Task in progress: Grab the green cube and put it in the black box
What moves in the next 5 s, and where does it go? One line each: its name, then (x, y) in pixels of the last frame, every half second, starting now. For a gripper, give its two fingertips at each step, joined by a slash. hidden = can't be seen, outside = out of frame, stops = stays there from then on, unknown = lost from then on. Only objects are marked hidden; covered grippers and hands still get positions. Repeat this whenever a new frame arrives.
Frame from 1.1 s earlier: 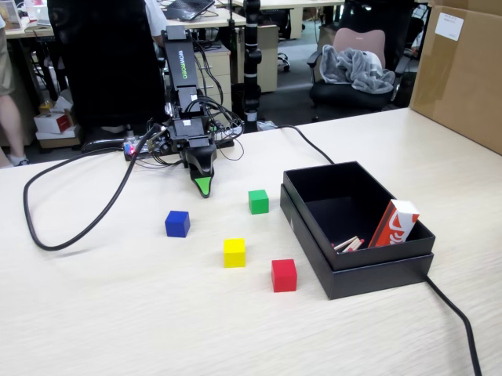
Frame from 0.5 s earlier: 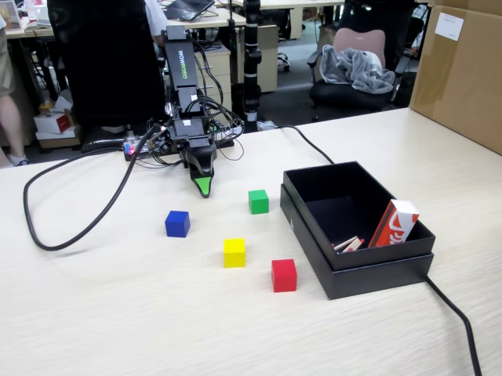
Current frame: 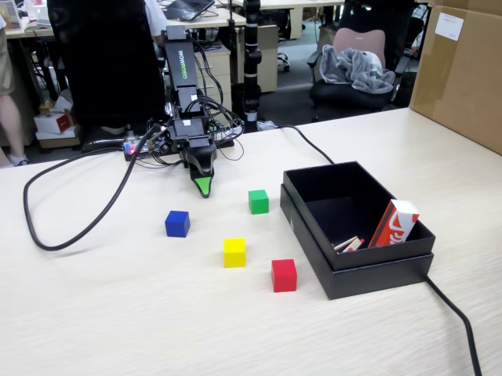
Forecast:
green cube: (259, 202) (259, 202) (259, 202) (259, 202) (259, 202) (259, 202) (259, 202) (259, 202) (258, 202) (281, 149) (329, 172)
black robot gripper: (206, 196)/(208, 174) (206, 196)/(208, 174) (206, 196)/(209, 174) (219, 186)/(223, 171) (240, 169)/(246, 167) (255, 189)/(258, 193) (256, 201)/(258, 209) (255, 203)/(257, 213) (253, 204)/(253, 215) (271, 160)/(278, 161) (326, 181)/(347, 175)

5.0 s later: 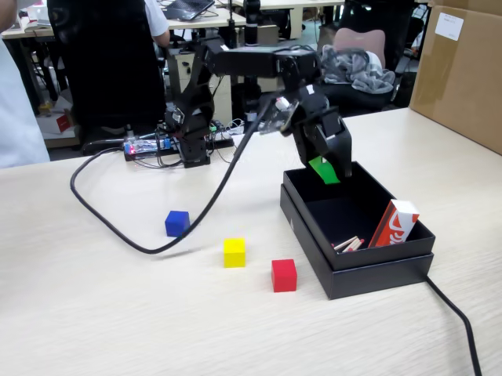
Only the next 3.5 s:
green cube: (329, 172) (324, 201) (323, 212) stops
black robot gripper: (326, 181)/(347, 175) (315, 203)/(340, 199) (287, 192)/(308, 183) (247, 159)/(261, 141) (212, 138)/(219, 114) (200, 169)/(202, 150) (202, 195)/(207, 176) (206, 197)/(213, 170)

